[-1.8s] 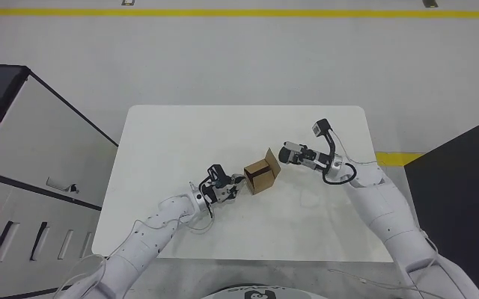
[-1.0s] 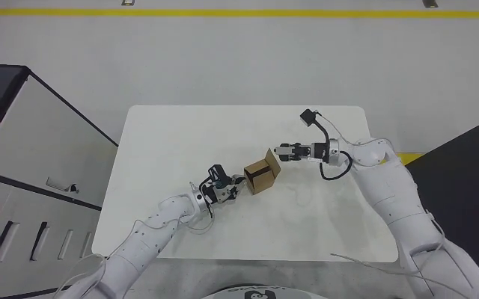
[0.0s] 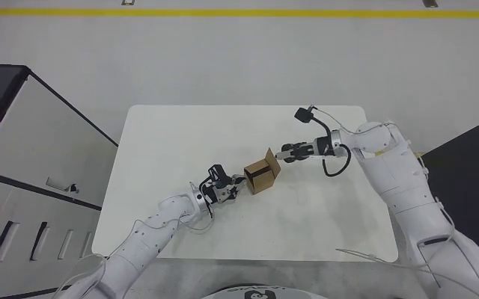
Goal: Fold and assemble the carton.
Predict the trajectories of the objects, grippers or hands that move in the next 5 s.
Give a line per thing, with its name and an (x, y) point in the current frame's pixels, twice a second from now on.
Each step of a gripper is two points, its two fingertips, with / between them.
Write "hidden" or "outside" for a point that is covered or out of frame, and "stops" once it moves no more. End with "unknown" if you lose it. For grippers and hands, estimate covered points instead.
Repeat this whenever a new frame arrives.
robot's right gripper: (276, 157)/(283, 155) (269, 160)/(276, 156) (265, 164)/(270, 160) (265, 165)/(265, 164) (261, 169)/(262, 168) (261, 169)/(262, 168) (262, 168)/(262, 168) (263, 169)/(269, 159) (263, 171)/(267, 162) (262, 171)/(266, 161) (262, 176)/(269, 157)

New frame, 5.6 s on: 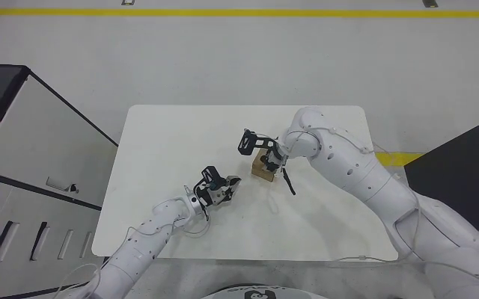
robot's left gripper: (241, 179)/(241, 179) (241, 179)/(241, 179) (241, 179)/(241, 179) (241, 179)/(241, 179) (241, 179)/(241, 179) (240, 179)/(241, 179) (241, 179)/(241, 179) (242, 179)/(242, 180) (242, 180)/(242, 180) (243, 179)/(243, 180) (245, 170)/(254, 186)
robot's right gripper: (265, 168)/(267, 162) (263, 170)/(271, 149) (265, 166)/(269, 155) (266, 163)/(267, 160) (265, 166)/(267, 160) (264, 162)/(265, 159) (261, 161)/(262, 160) (260, 164)/(260, 163) (260, 160)/(260, 160) (261, 150)/(261, 150) (270, 144)/(282, 138)

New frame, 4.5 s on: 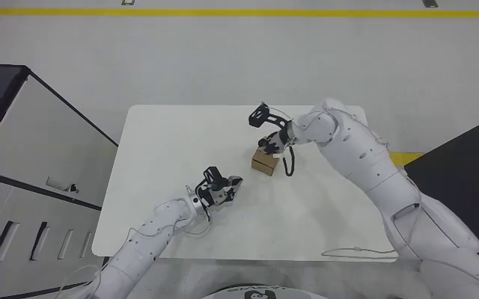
robot's left gripper: (243, 179)/(243, 180) (245, 170)/(254, 186) (238, 161)/(258, 198) (238, 161)/(258, 198) (243, 160)/(271, 190) (247, 161)/(279, 186) (245, 160)/(279, 182) (244, 162)/(280, 178) (245, 158)/(281, 172) (247, 157)/(283, 171) (247, 157)/(279, 168)
robot's right gripper: (261, 150)/(261, 150) (270, 144)/(282, 138) (292, 138)/(294, 133) (343, 135)/(324, 138) stops

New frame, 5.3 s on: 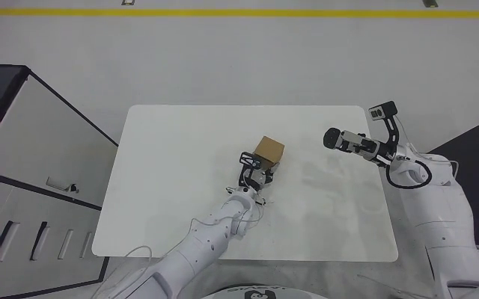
brown cardboard carton: (268, 153) (280, 151) (266, 152) (254, 152) (249, 147) (246, 131) (244, 129) (237, 129) (227, 124) (224, 112) (221, 101)
robot's left gripper: (255, 154)/(277, 163) (265, 149)/(286, 166) (265, 148)/(285, 167) (237, 145)/(254, 173) (236, 143)/(253, 173) (235, 114)/(247, 154) (235, 114)/(247, 154) (223, 110)/(237, 157) (217, 107)/(231, 157) (222, 97)/(236, 142) (219, 95)/(227, 117)

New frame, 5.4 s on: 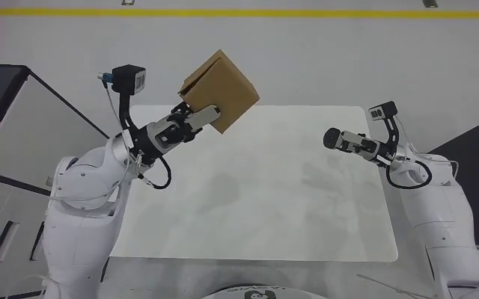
brown cardboard carton: (219, 91) (218, 82) (222, 79) (226, 81) (225, 81) (225, 86) (230, 103) (236, 120) (232, 116) (241, 109) (251, 108)
robot's left gripper: (217, 97)/(219, 109) (230, 103)/(216, 90) (241, 107)/(204, 76) (245, 112)/(206, 79) (239, 108)/(193, 73) (239, 109)/(214, 89) (245, 108)/(226, 109) (252, 128)/(218, 139) (248, 128)/(210, 139) (236, 107)/(242, 119) (239, 101)/(255, 136)

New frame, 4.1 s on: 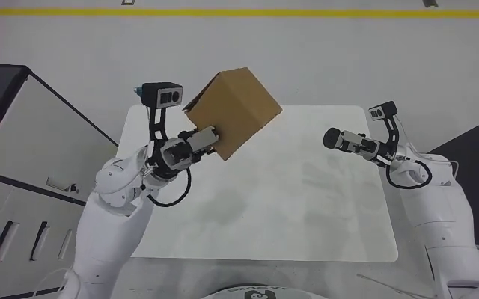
brown cardboard carton: (232, 113) (243, 109) (252, 107) (254, 106) (254, 106) (259, 103) (257, 113) (258, 100) (262, 114) (262, 115) (256, 100)
robot's left gripper: (245, 120)/(219, 132) (236, 107)/(242, 119) (239, 98)/(257, 138) (234, 91)/(253, 137) (233, 78)/(242, 121) (243, 79)/(248, 119) (246, 95)/(244, 121) (245, 92)/(246, 104) (248, 101)/(250, 103) (250, 113)/(252, 107) (242, 96)/(248, 104)

